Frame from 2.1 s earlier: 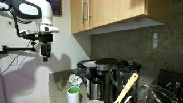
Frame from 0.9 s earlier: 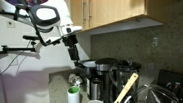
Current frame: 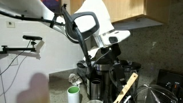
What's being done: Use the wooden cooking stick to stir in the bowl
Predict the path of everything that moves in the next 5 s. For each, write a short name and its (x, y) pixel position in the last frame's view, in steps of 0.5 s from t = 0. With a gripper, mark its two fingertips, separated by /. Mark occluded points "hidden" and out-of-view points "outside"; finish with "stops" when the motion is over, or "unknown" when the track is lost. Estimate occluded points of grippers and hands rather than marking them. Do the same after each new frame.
wooden slotted spoon: (118, 100) (118, 100) (118, 100) (119, 100) (120, 101) (120, 97) (121, 86) (124, 78) (123, 76) (108, 65) (96, 62)
gripper: (125, 84)/(120, 73) (133, 91)/(125, 79) (135, 94)/(124, 83) (135, 93)/(126, 86) (131, 89)/(130, 88) (130, 87)/(129, 86) (131, 74)/(129, 73) (134, 59)/(132, 58) (134, 61)/(133, 61) (117, 51)/(117, 50) (101, 48)/(101, 48)

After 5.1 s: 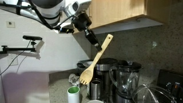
wooden slotted spoon: (95, 62) (98, 70) (102, 78) (102, 87) (101, 95) (101, 100) (99, 100) (96, 98) (98, 94) (101, 92) (99, 99)
gripper: (101, 49)/(101, 49) (102, 59)/(101, 59) (104, 67)/(104, 66) (104, 77)/(103, 76) (103, 83)/(103, 82) (101, 89)/(101, 88) (102, 88)/(102, 87) (98, 86)/(98, 85) (100, 82)/(100, 81) (102, 78)/(102, 77) (99, 88)/(99, 87)

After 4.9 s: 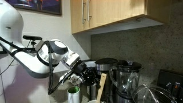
wooden slotted spoon: (98, 99) (100, 98) (102, 94) (101, 94) (99, 95) (100, 95) (101, 93) (100, 93) (97, 95) (101, 90) (100, 91)
gripper: (99, 87)/(100, 86) (101, 87)/(101, 86) (102, 83)/(102, 83) (100, 85)/(100, 84) (99, 84)/(99, 83) (99, 86)/(99, 86) (101, 83)/(101, 83) (99, 84)/(99, 83) (98, 86)/(99, 85) (101, 82)/(101, 82) (101, 81)/(101, 81)

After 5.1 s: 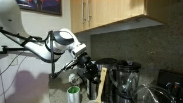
wooden slotted spoon: (99, 92) (98, 88) (104, 76) (113, 64) (119, 64) (118, 75) (113, 88) (109, 94) (106, 101) (105, 102) (108, 102)
metal wire skimmer: (154, 100) (154, 100) (154, 100) (154, 100) (154, 100) (154, 100) (153, 99) (147, 97) (142, 95) (140, 94) (140, 94)
gripper: (100, 82)/(100, 81) (100, 78)/(100, 78) (104, 64)/(105, 64) (112, 50)/(112, 50) (119, 46)/(119, 46) (118, 57)/(119, 57) (113, 72)/(114, 71) (107, 84)/(108, 84) (105, 89)/(106, 88) (101, 91)/(107, 86) (98, 84)/(107, 78)

